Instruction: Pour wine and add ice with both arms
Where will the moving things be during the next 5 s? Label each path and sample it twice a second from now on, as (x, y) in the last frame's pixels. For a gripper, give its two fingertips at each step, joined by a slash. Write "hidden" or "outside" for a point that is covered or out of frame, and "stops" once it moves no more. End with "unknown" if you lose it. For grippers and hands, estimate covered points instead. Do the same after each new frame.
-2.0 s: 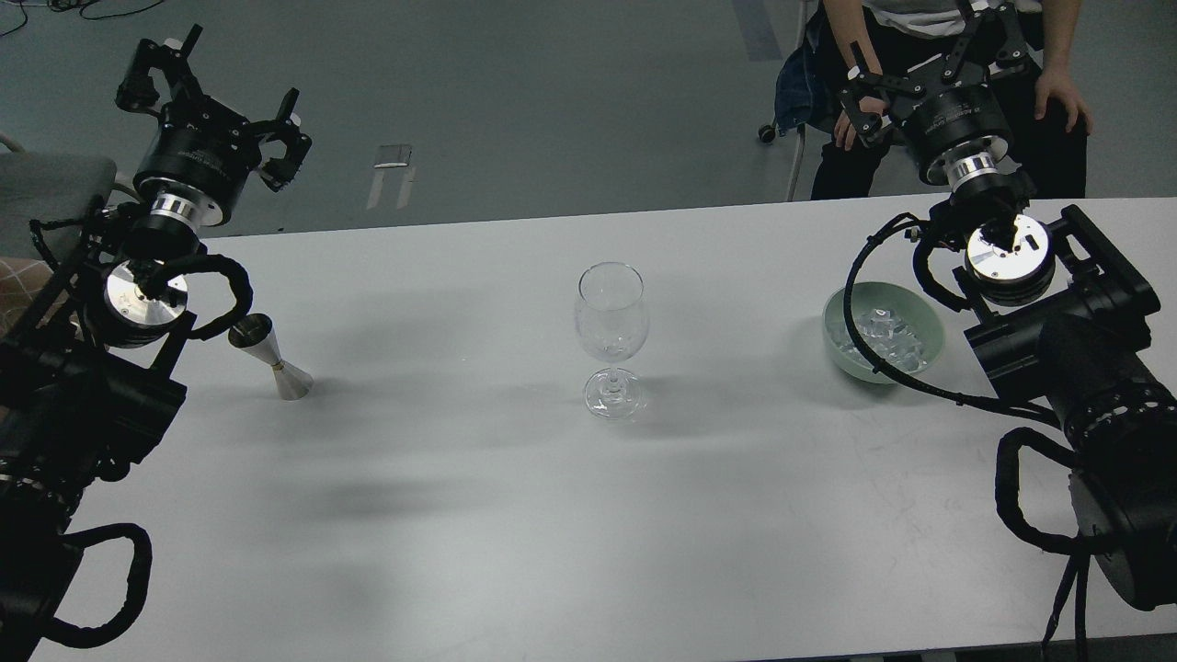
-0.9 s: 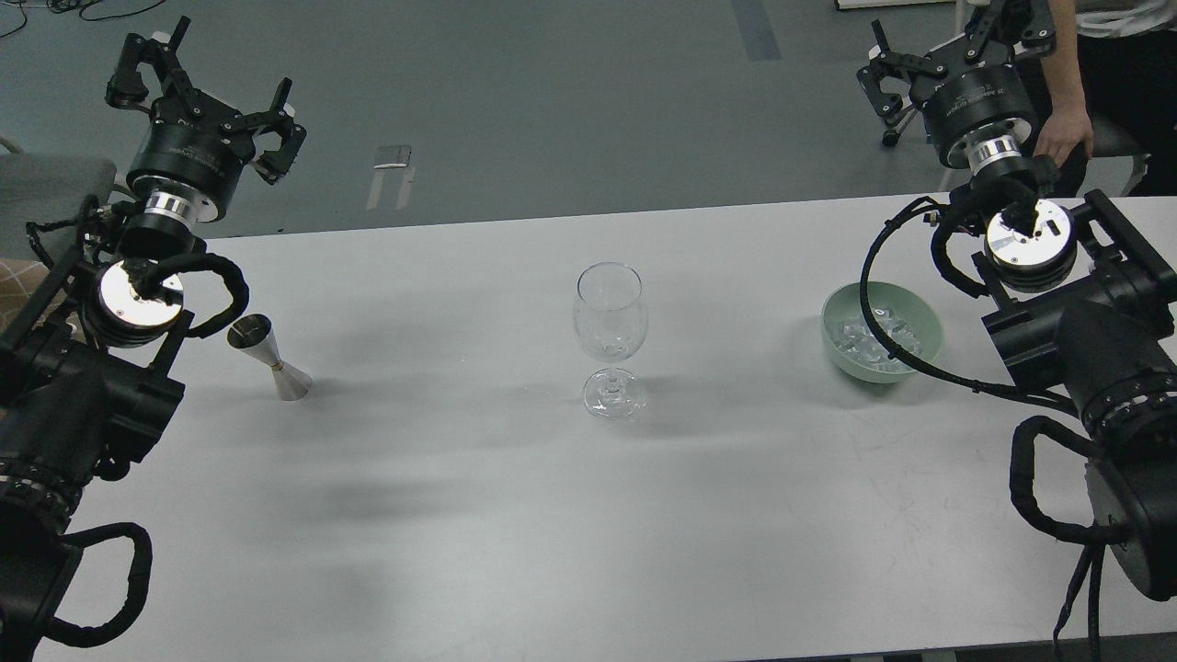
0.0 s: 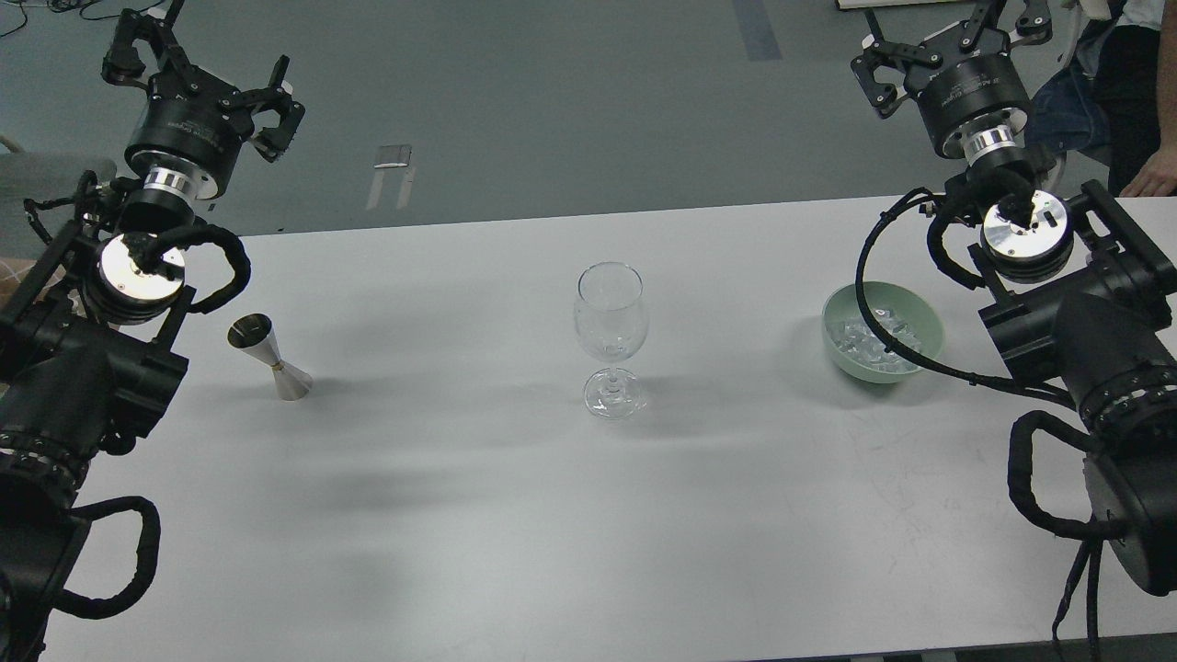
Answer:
robot's left gripper: (182, 3)/(277, 59) outside/(256, 33) (85, 98)/(212, 141) (138, 289)/(233, 307) (186, 338)/(258, 347) (194, 371)/(255, 378) (208, 380)/(265, 386) (222, 379)/(282, 388) (225, 368)/(281, 376) (234, 351)/(286, 358) (249, 345)/(288, 350)
robot's right gripper: outside/(873, 14) outside/(885, 23) outside/(885, 30) (984, 4)/(888, 53) (982, 33)/(889, 80) (988, 40)/(895, 86) (992, 41)/(899, 88) (1007, 51)/(914, 97) (1009, 54)/(916, 100) stops

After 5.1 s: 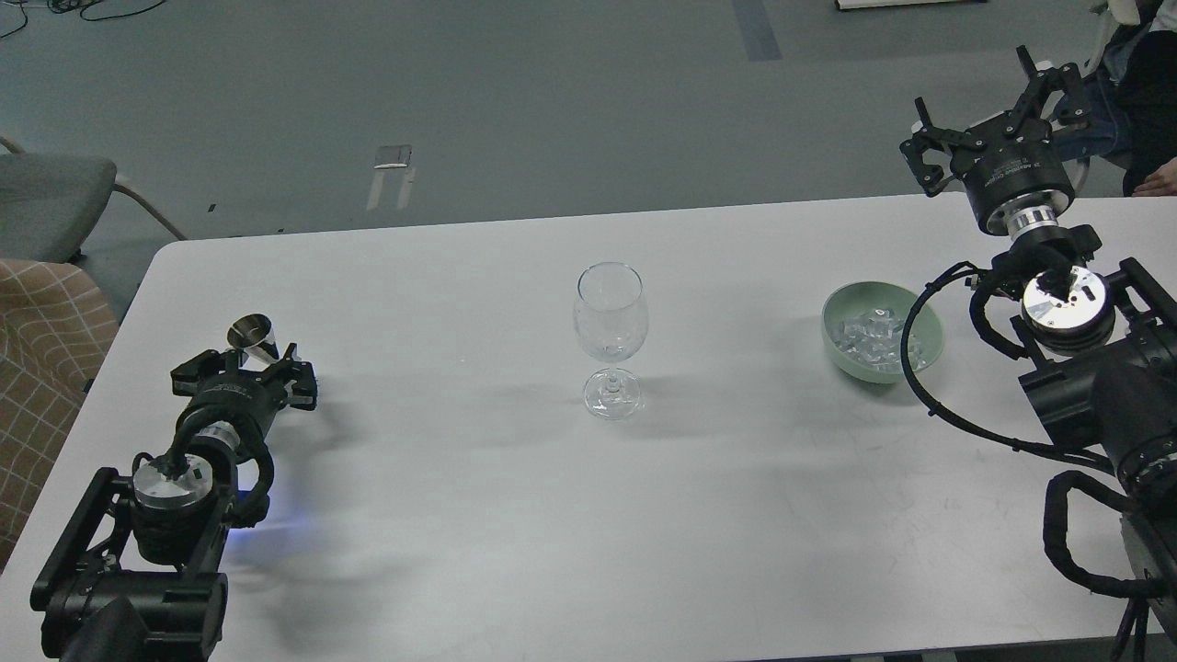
steel jigger: (270, 357) (264, 346) (259, 317) (278, 262) (350, 233) (428, 229) (464, 231) (493, 239) (501, 247) (510, 248) (528, 247)
robot's left gripper: (250, 344)/(287, 348) (255, 335)/(277, 338) (250, 311)/(272, 314) (273, 251)/(293, 255) (380, 229)/(397, 236) (427, 219)/(445, 227) (468, 223)/(486, 232) (496, 231)/(513, 240) (508, 237)/(524, 248) (507, 233)/(523, 245) (530, 225)/(546, 238)
robot's right gripper: (1016, 57)/(923, 103) (1015, 63)/(922, 109) (1021, 63)/(928, 109) (1032, 54)/(936, 101) (1044, 53)/(948, 101) (1043, 56)/(947, 104) (1043, 61)/(948, 108) (1048, 65)/(952, 112) stops

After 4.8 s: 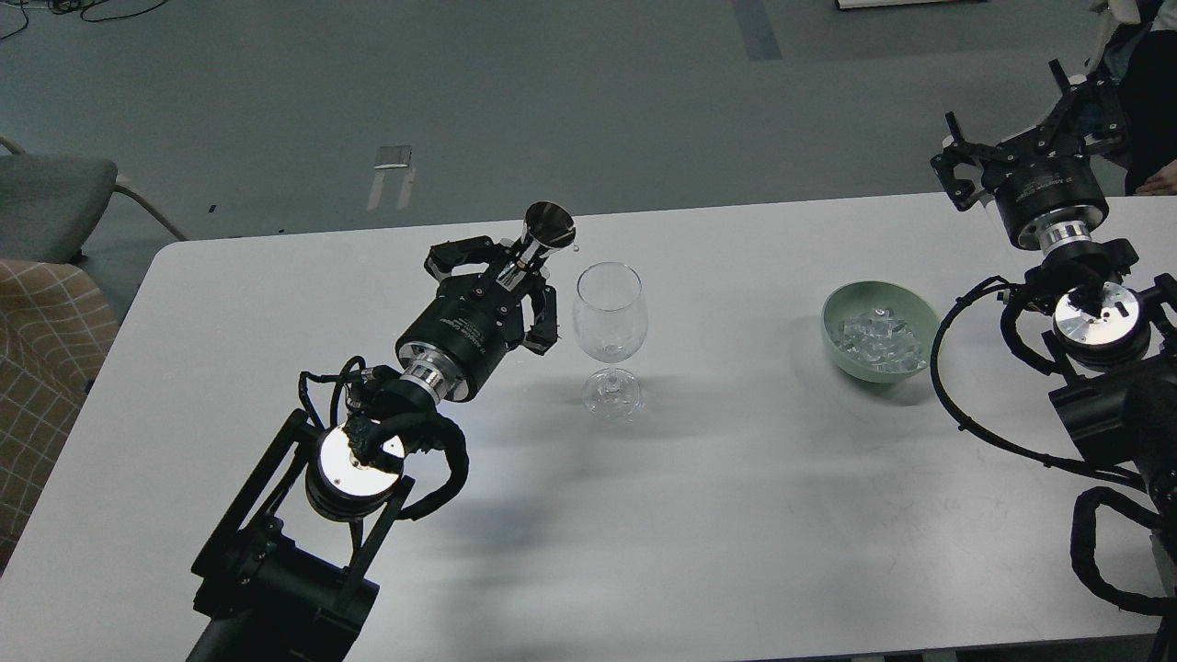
steel jigger: (524, 248) (536, 245) (534, 240) (548, 233) (549, 228) (550, 226) (551, 225) (548, 217) (538, 196) (563, 191) (535, 178)
robot's left gripper: (530, 231)/(546, 243) (540, 228)/(556, 242) (535, 226)/(549, 242) (538, 211)/(552, 227) (552, 203)/(563, 219) (553, 201)/(562, 218) (544, 207)/(551, 224) (550, 187)/(553, 204) (542, 165)/(543, 182) (572, 158)/(571, 174) (546, 143)/(549, 161)
robot's right gripper: (1049, 71)/(954, 117) (1050, 71)/(955, 118) (1058, 74)/(962, 121) (1058, 75)/(962, 122) (1057, 69)/(960, 117) (1057, 68)/(959, 116) (1066, 69)/(967, 117) (1068, 73)/(969, 121) (1072, 72)/(973, 121) (1081, 67)/(981, 117) (1093, 75)/(993, 124)

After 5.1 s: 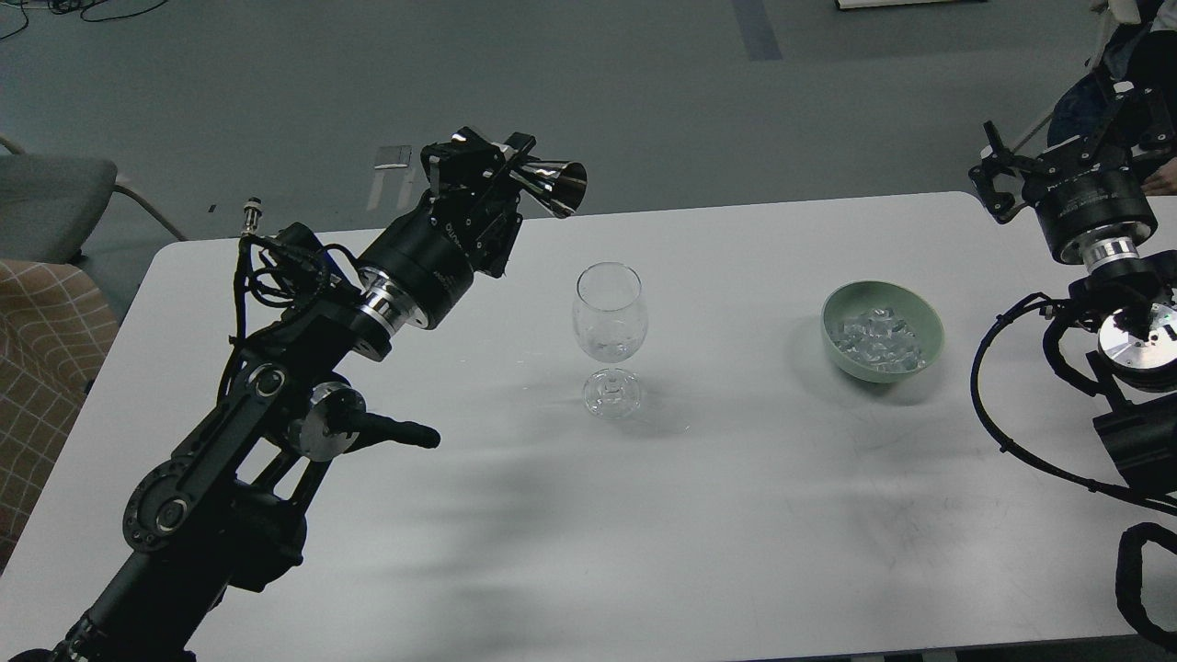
steel jigger: (526, 175) (320, 211) (272, 279) (272, 304) (300, 343) stops
robot's left gripper: (521, 138)/(527, 155) (314, 197)/(335, 206) (251, 287)/(274, 289) (265, 297)/(295, 299) (257, 310)/(307, 313) (245, 288)/(316, 293) (172, 198)/(269, 219) (202, 68)/(287, 137) (193, 28)/(288, 101) (140, 35)/(243, 102) (123, 51)/(227, 113)
robot's right gripper: (1093, 77)/(993, 127) (1092, 94)/(993, 143) (1087, 125)/(992, 172) (1091, 130)/(996, 177) (1090, 129)/(995, 176) (1092, 129)/(997, 176) (1128, 74)/(1028, 136) (1160, 15)/(1091, 103) outside/(1042, 68) (954, 141)/(1026, 139) (906, 245)/(972, 225)

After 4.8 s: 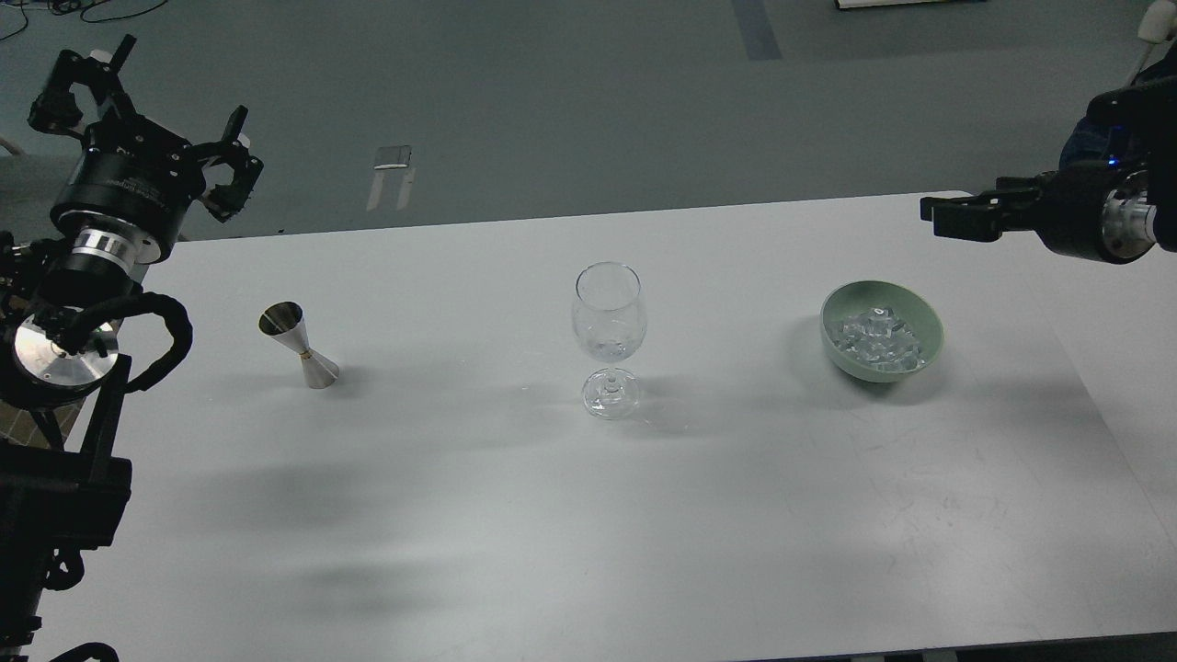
clear ice cube: (879, 324) (879, 324) (879, 324) (879, 324) (879, 324) (879, 324) (878, 326) (877, 326) (882, 294) (818, 238) (650, 206)
robot's left gripper: (132, 44)/(236, 107) (121, 57)/(224, 118) (128, 60)/(231, 122) (127, 64)/(230, 125) (129, 71)/(231, 131) (127, 80)/(228, 138) (123, 86)/(224, 143) (117, 91)/(217, 147) (101, 88)/(203, 144) (96, 82)/(200, 139) (77, 76)/(182, 135)
robot's right gripper: (930, 200)/(1000, 184) (863, 294)/(918, 277) (851, 324)/(896, 311) (841, 338)/(892, 324) (848, 336)/(898, 323) (855, 337)/(901, 327) (869, 333)/(897, 328) (874, 326)/(884, 324) (869, 316)/(878, 315) (834, 232)/(841, 231) (648, 194)/(655, 191)

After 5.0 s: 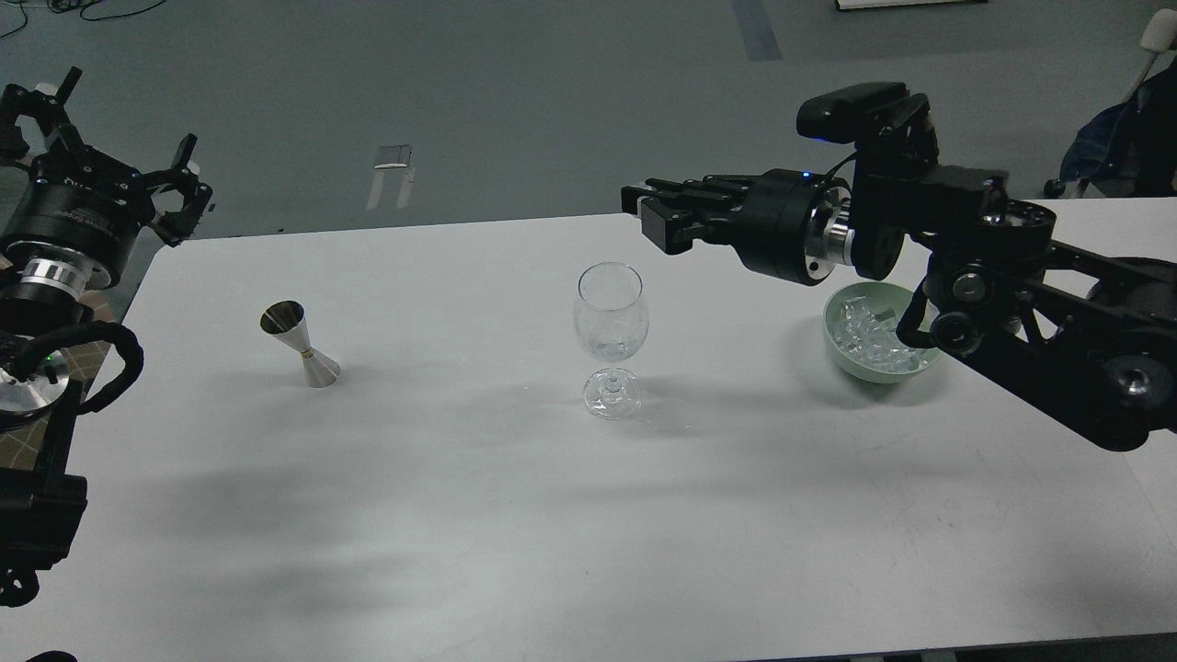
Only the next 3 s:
clear ice cube: (645, 206) (612, 243) (611, 252) (605, 325) (608, 336) stops
robot's left gripper: (77, 76)/(182, 135) (55, 69)/(163, 130) (54, 70)/(163, 130) (54, 70)/(163, 130) (55, 67)/(165, 128) (98, 61)/(199, 125) (113, 59)/(218, 116)
robot's right gripper: (645, 195)/(652, 193) (604, 240)/(611, 237) (593, 253)/(614, 245) (584, 254)/(622, 237) (614, 56)/(685, 59) outside outside

